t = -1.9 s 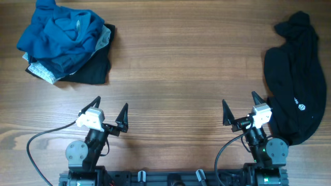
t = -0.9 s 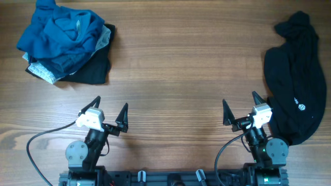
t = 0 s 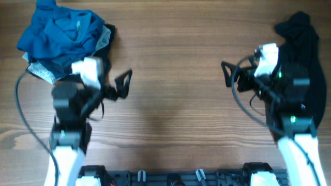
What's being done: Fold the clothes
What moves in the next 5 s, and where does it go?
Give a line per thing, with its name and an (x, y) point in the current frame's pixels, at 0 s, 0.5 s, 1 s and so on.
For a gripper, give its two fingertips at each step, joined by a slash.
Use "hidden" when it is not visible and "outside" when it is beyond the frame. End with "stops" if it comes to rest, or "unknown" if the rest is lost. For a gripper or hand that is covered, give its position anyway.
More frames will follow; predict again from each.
black shirt: (296, 83) (296, 83) (296, 83) (287, 78) (255, 69) (214, 58) (214, 59) (209, 60) (185, 64) (176, 64) (176, 65)
robot's left gripper: (107, 63)/(131, 70) (138, 59)/(158, 65) (139, 60)/(158, 66) (140, 60)/(159, 66) (129, 44)/(150, 51) (137, 55)/(156, 61) (148, 83)/(166, 90) (166, 87)/(166, 87) (165, 34)/(165, 34) (165, 27)/(165, 27) (145, 30)/(146, 30)
robot's right gripper: (223, 63)/(248, 58) (237, 60)/(260, 63) (258, 67)/(276, 74) (265, 71)/(265, 71) (196, 36)/(196, 36) (186, 22)/(210, 22) (206, 65)/(230, 67) (208, 69)/(227, 72) (218, 72)/(235, 78) (222, 75)/(240, 81) (225, 70)/(243, 76)

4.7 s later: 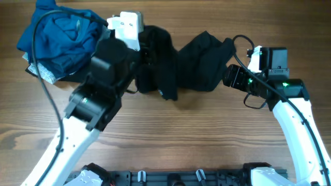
black shirt: (176, 63) (176, 66) (176, 67) (176, 66) (169, 65) (169, 65) (173, 64) (181, 62) (175, 72) (178, 77) (178, 78)
robot's left gripper: (152, 29)/(152, 29) (112, 42)/(137, 38) (141, 83)/(162, 89) (157, 91)/(157, 91) (150, 43)/(150, 43) (150, 42)/(150, 42) (149, 41)/(149, 41) (123, 14)/(123, 14) (124, 25)/(124, 25) (143, 28)/(143, 28) (129, 24)/(129, 24)
robot's right gripper: (223, 74)/(242, 81) (224, 69)/(242, 75) (224, 67)/(242, 73) (224, 67)/(242, 73) (224, 67)/(242, 73) (203, 75)/(217, 80) (201, 80)/(202, 80) (266, 55)/(266, 55) (265, 54)/(265, 54) (226, 62)/(240, 67) (197, 93)/(210, 93)

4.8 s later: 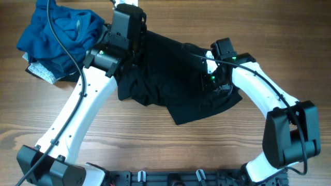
black shirt: (178, 79) (178, 78) (177, 78) (177, 78) (175, 77) (184, 67) (197, 73) (200, 82) (202, 69) (200, 70) (200, 70)
robot's left gripper: (132, 25)/(132, 25) (128, 24)/(128, 24) (128, 24)/(128, 24) (129, 24)/(129, 24) (129, 24)/(129, 24) (115, 13)/(115, 13) (77, 45)/(77, 45) (134, 12)/(134, 12) (153, 1)/(153, 1) (142, 11)/(164, 12) (136, 37)/(156, 41)
robot's right gripper: (196, 88)/(210, 87) (199, 93)/(206, 93) (202, 91)/(207, 91) (195, 97)/(205, 94) (201, 94)/(201, 93) (263, 44)/(263, 44) outside (296, 29)/(296, 30) (265, 13)/(266, 13) (258, 17)/(261, 18) (248, 18)/(271, 27)

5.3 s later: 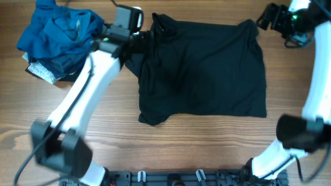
black shirt: (200, 70) (200, 70) (200, 70) (200, 70) (198, 68) (198, 68) (198, 68) (198, 67) (185, 75) (182, 82) (180, 86)
robot's left gripper: (127, 38)/(150, 39) (127, 89)/(147, 86) (146, 124)/(152, 124) (155, 117)/(155, 117) (132, 95)/(132, 95) (130, 90)/(130, 90) (130, 90)/(131, 90) (129, 89)/(129, 89) (111, 77)/(111, 77) (120, 82)/(121, 82) (126, 88)/(127, 88)
robot's right gripper: (258, 24)/(283, 35) (257, 80)/(283, 96) (246, 98)/(266, 112) (246, 96)/(266, 110) (245, 109)/(259, 119) (240, 116)/(249, 124) (238, 118)/(246, 125) (241, 120)/(241, 120) (267, 111)/(268, 111) (264, 110)/(264, 110) (252, 109)/(252, 109)

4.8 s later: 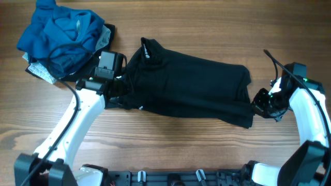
black shirt: (180, 86) (180, 86) (180, 86) (180, 86) (180, 86) (180, 86) (178, 82) (177, 78) stops
robot's left gripper: (125, 86)/(125, 86) (123, 86)/(131, 84) (129, 47)/(148, 48) (139, 51)/(152, 53) (142, 36)/(144, 37) (141, 42)/(148, 43) (145, 45)/(145, 45) (143, 26)/(143, 26) (146, 28)/(147, 29) (150, 46)/(157, 48) (151, 48)/(160, 51)
robot's right gripper: (254, 111)/(254, 111) (251, 104)/(255, 107) (245, 78)/(262, 87) (245, 79)/(261, 86) stops

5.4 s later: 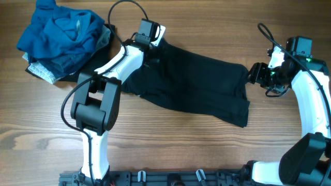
black shirt: (179, 80) (179, 80) (179, 79) (179, 78) (179, 78) (181, 74) (182, 72) (181, 73) (180, 75) (185, 74) (190, 73)
robot's left gripper: (156, 49)/(157, 50) (152, 52)/(157, 54) (154, 52)/(154, 53) (154, 33)/(154, 33) (153, 35)/(153, 35) (152, 38)/(152, 38) (141, 26)/(141, 26) (141, 59)/(141, 59) (126, 68)/(147, 72) (111, 45)/(137, 45) (106, 45)/(131, 44)
robot's right gripper: (246, 78)/(261, 84) (246, 77)/(261, 84) (246, 77)/(261, 83) (247, 63)/(260, 67) (238, 66)/(250, 70) (237, 69)/(237, 69) (263, 48)/(263, 48) (259, 67)/(260, 67) (246, 72)/(264, 81) (246, 86)/(246, 86) (276, 67)/(277, 68)

